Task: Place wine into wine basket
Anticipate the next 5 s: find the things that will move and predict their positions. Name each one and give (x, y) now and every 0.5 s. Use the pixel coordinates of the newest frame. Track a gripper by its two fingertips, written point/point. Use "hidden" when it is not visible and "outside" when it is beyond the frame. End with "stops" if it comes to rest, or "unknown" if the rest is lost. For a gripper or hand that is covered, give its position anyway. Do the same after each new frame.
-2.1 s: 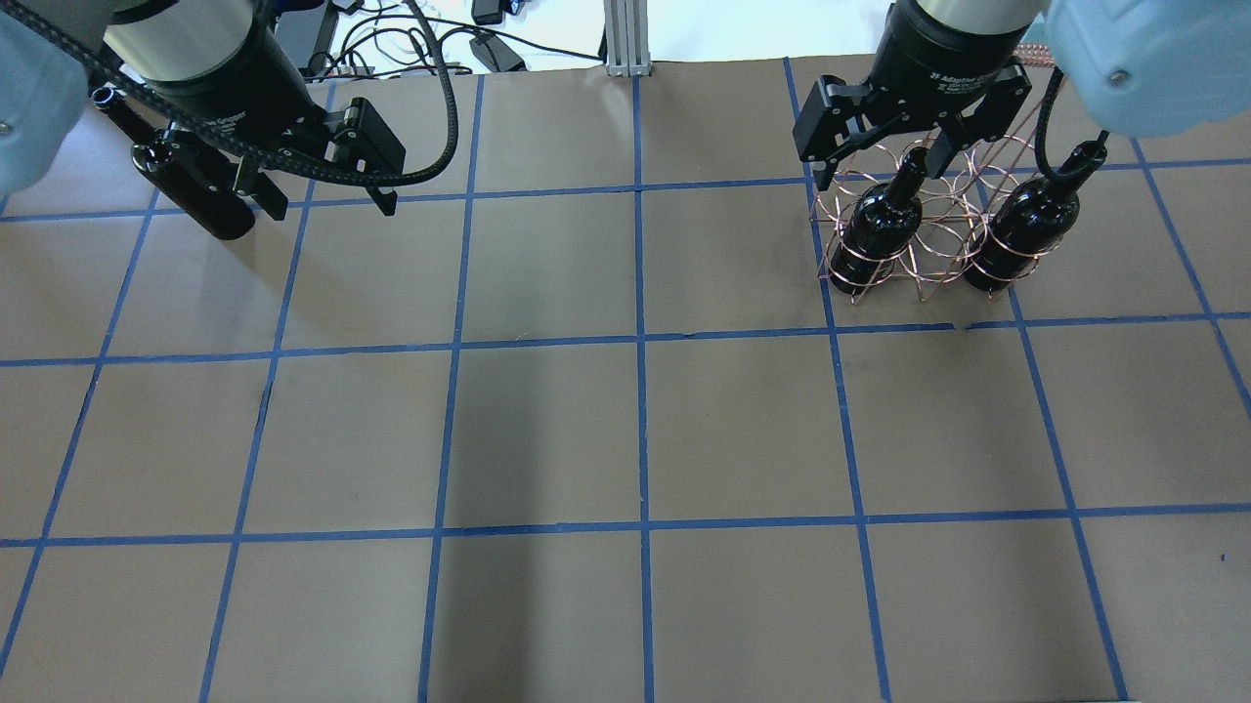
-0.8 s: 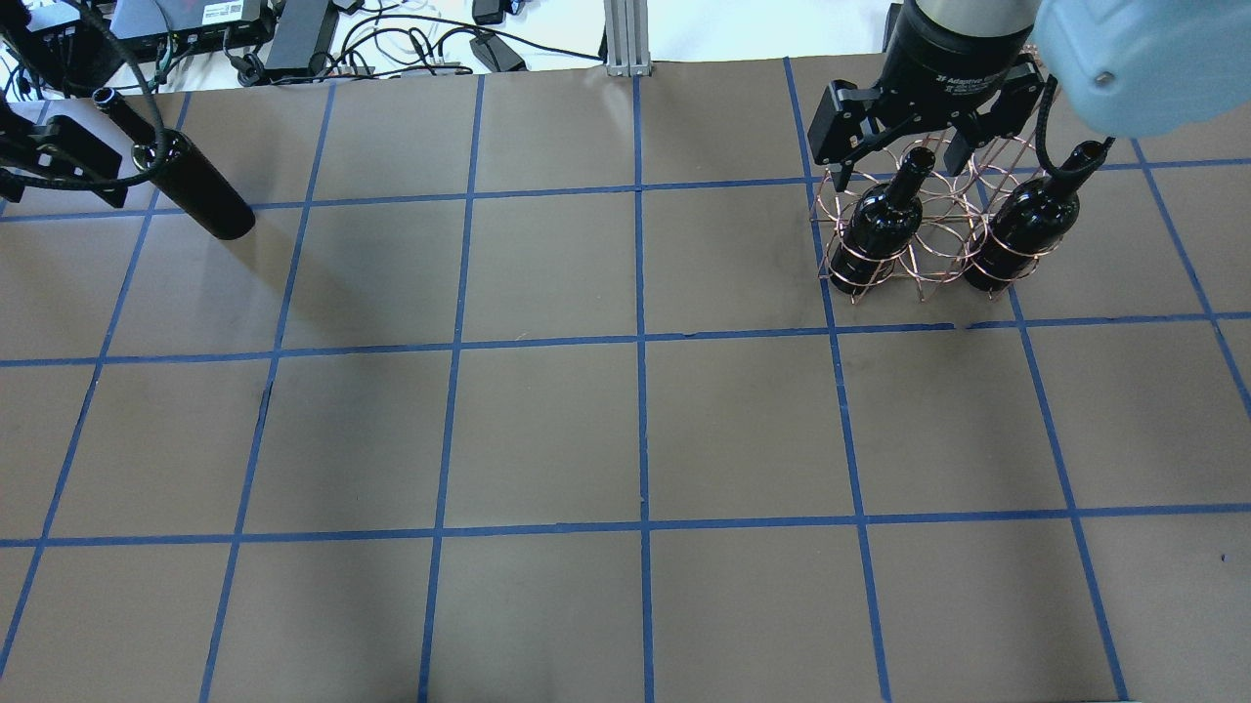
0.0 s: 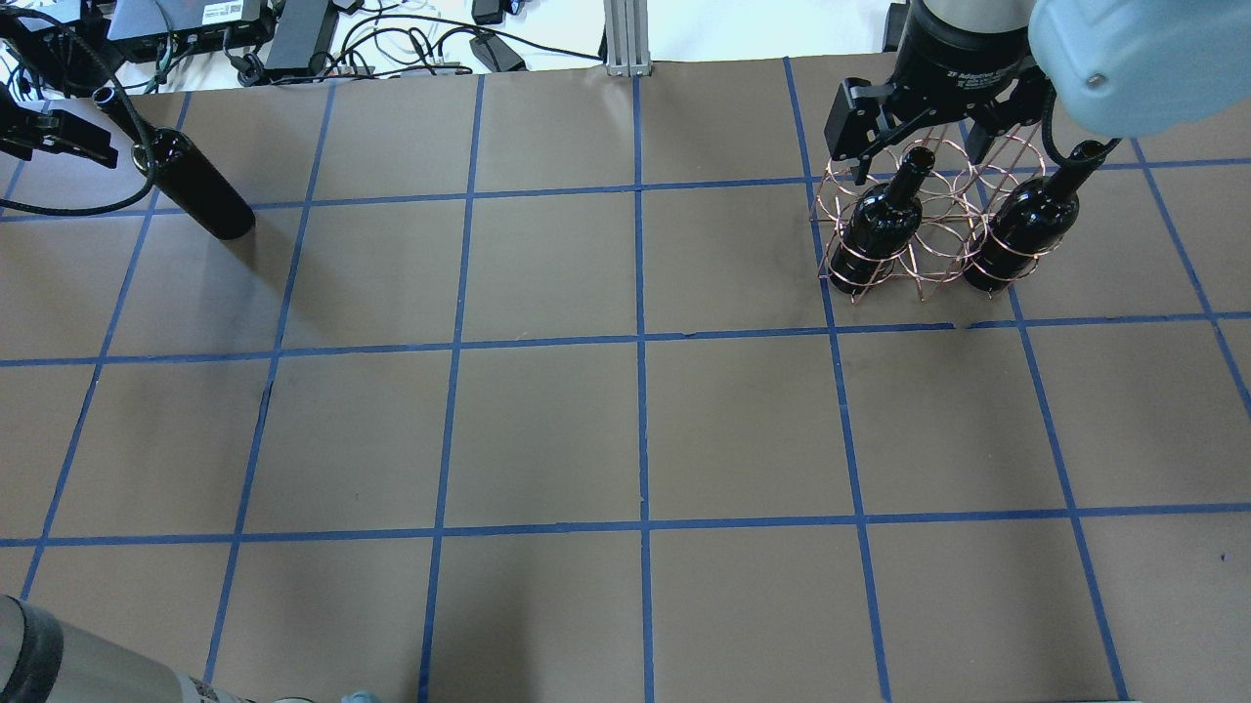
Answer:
dark wine bottle: (186, 174) (186, 174) (186, 174) (186, 174) (186, 174) (186, 173) (188, 155) (277, 153) (409, 199) (511, 251) (543, 273)
robot's left gripper: (31, 151)/(109, 157) (62, 133)/(134, 138) (72, 107)/(137, 112) (89, 109)/(134, 112) (96, 109)/(137, 111) (108, 110)/(132, 112) (109, 90)/(134, 92) (194, 72)/(222, 72) (363, 136)/(393, 130) (461, 189)/(490, 178) (495, 221)/(523, 208)
robot's right gripper: (862, 175)/(968, 156) (855, 177)/(961, 160) (854, 177)/(959, 159) (853, 191)/(957, 173) (852, 202)/(954, 184) (849, 195)/(951, 177) (848, 189)/(950, 173) (846, 186)/(948, 169) (850, 193)/(952, 175) (851, 203)/(953, 184) (851, 224)/(951, 206)

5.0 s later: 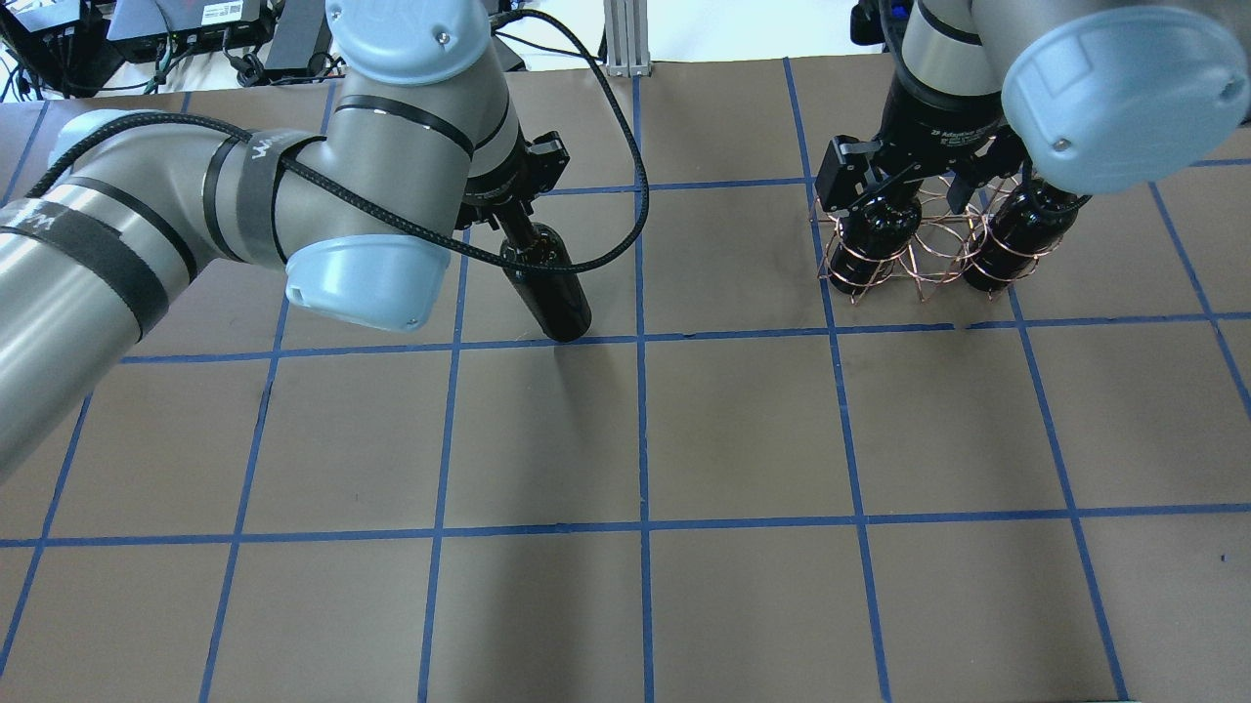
dark wine bottle: (543, 271) (535, 291) (535, 301) stops
robot's left gripper: (494, 220)/(522, 207) (492, 239)/(521, 227) (493, 245)/(521, 233) (485, 251)/(532, 231) (460, 236)/(534, 207) (333, 160)/(425, 140) (176, 167)/(273, 155) (168, 199)/(264, 193) (173, 222)/(271, 219) (174, 211)/(272, 214) (197, 229)/(289, 233)
robot's right gripper: (852, 224)/(951, 205) (853, 221)/(954, 203) (856, 224)/(956, 206) (866, 225)/(967, 206) (864, 222)/(965, 202) (859, 201)/(961, 180) (761, 189)/(861, 184) (616, 205)/(712, 204) (540, 225)/(634, 226) (500, 234)/(590, 236) (474, 248)/(562, 253)

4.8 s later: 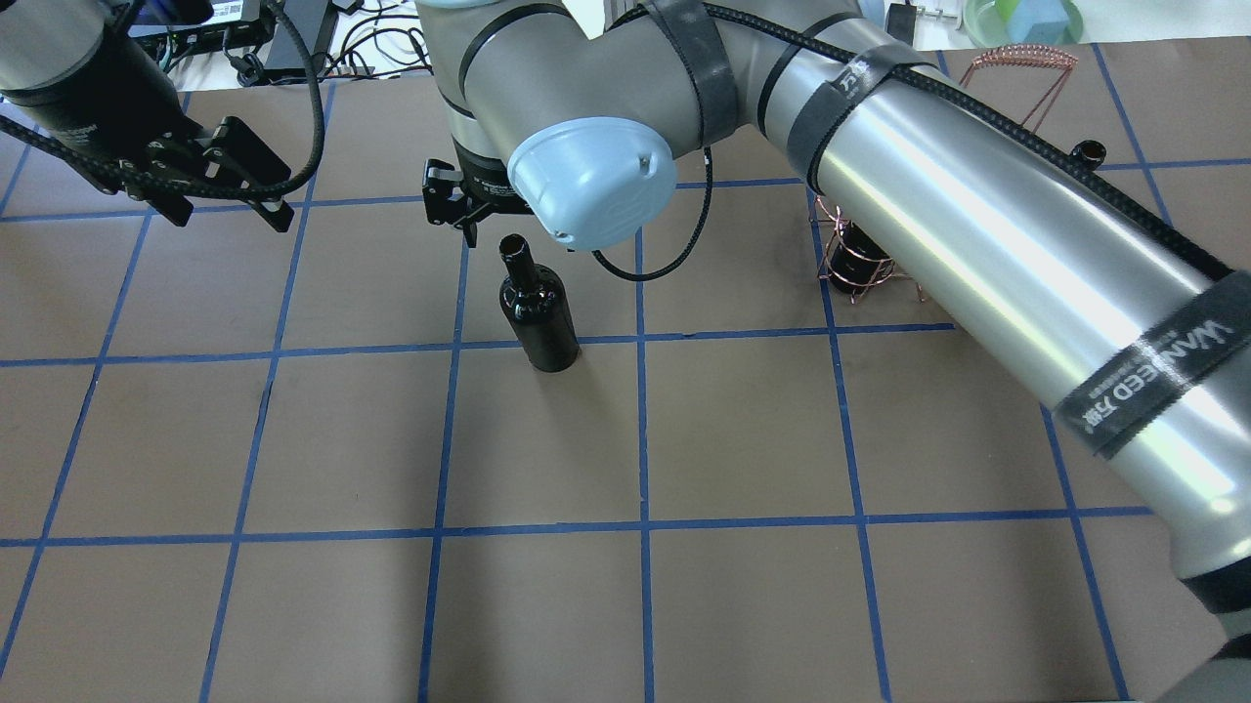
dark wine bottle: (538, 307) (538, 307) (538, 307) (538, 307) (538, 307) (535, 308) (535, 309) (534, 307) (541, 299) (556, 286) (671, 233)
robot's left gripper: (192, 221)/(286, 225) (176, 236)/(271, 244) (176, 240)/(271, 246) (180, 242)/(274, 248) stops
robot's right gripper: (482, 241)/(571, 245) (469, 260)/(551, 265) (483, 279)/(557, 282) (494, 284)/(552, 286) (493, 280)/(550, 282) (495, 279)/(545, 281) (508, 284)/(538, 285) (513, 278)/(543, 278) (518, 278)/(547, 278) (535, 261)/(565, 259) (656, 193)/(687, 187)

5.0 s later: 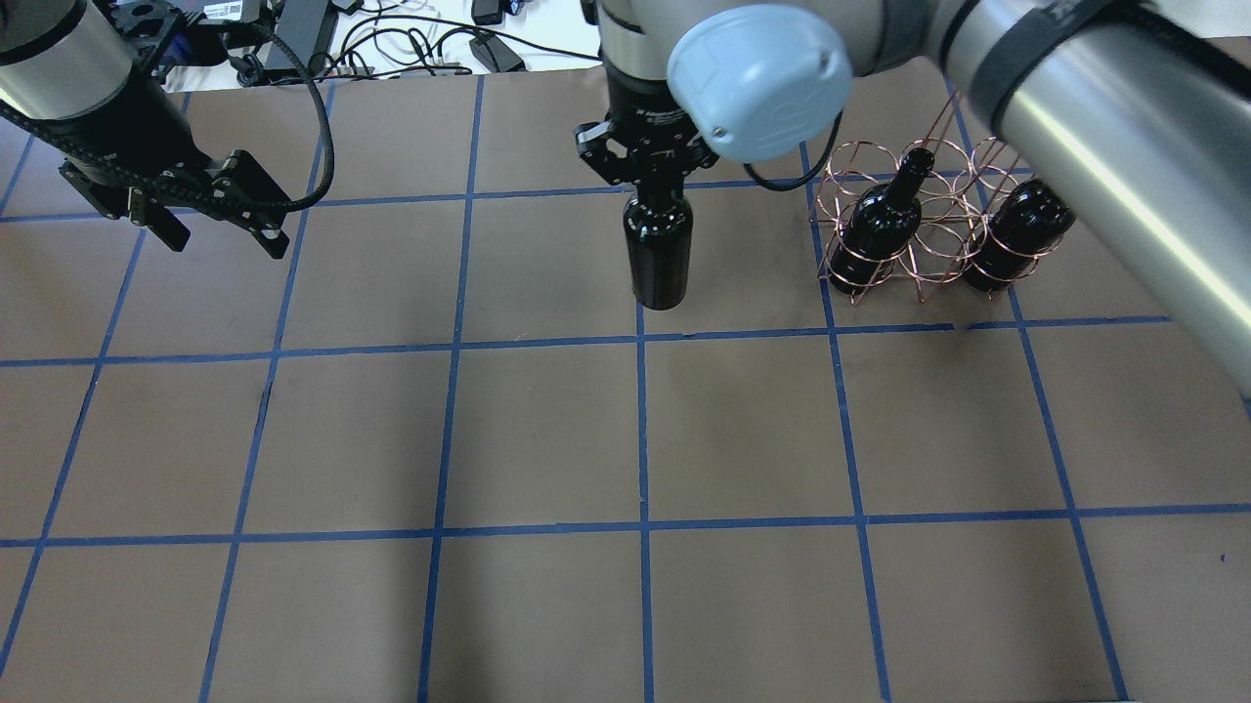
dark wine bottle: (659, 234) (840, 215) (904, 190) (956, 164) (1007, 138) (993, 142) (982, 154) (976, 165) (972, 173) (966, 184) (961, 195)
robot's right gripper: (644, 199)/(675, 193) (831, 160)/(867, 149) (989, 149)/(1027, 134) (1074, 113)/(1111, 97) (1046, 78)/(1080, 62) (1020, 79)/(1051, 64) (1008, 95)/(1037, 80) (1001, 105)/(1029, 90) (997, 110)/(1024, 95) (990, 123)/(1016, 109) (984, 136)/(1009, 122)

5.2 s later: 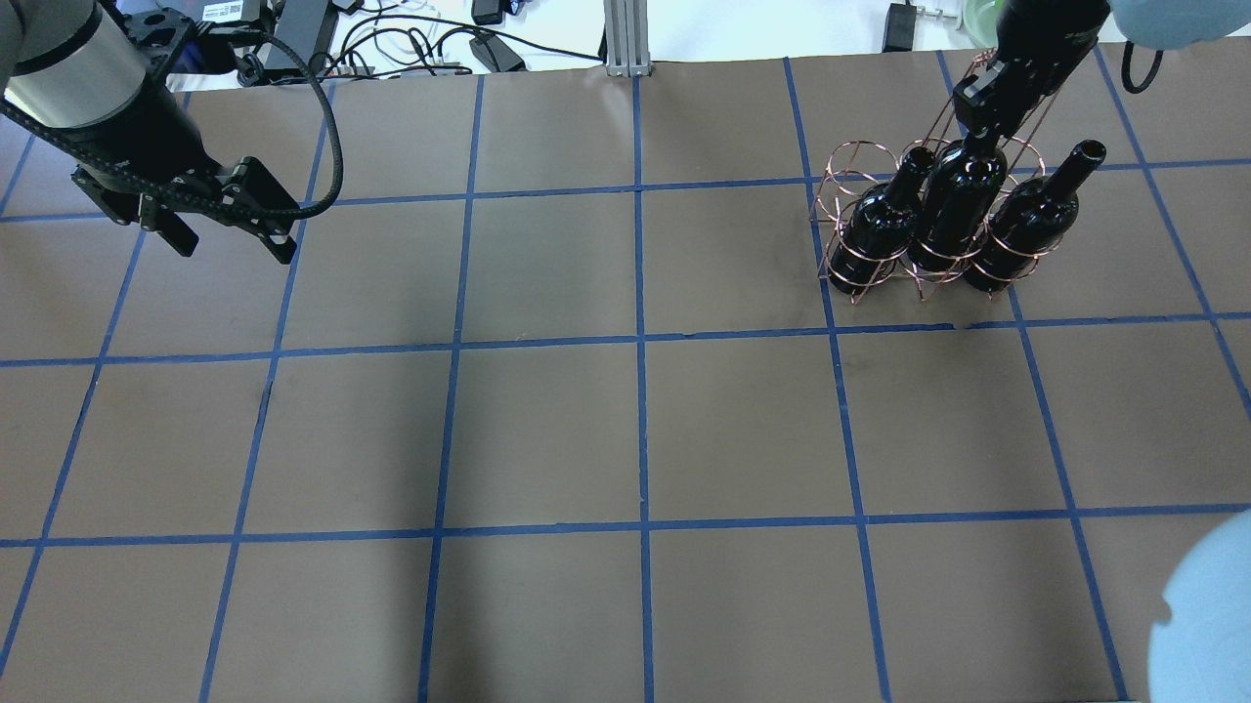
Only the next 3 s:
robot's right gripper: (980, 142)/(1005, 129) (977, 149)/(1002, 135) (975, 157)/(1000, 144) (977, 156)/(1016, 135) (995, 131)/(1064, 105) (944, 132)/(1060, 127) (860, 167)/(972, 166)

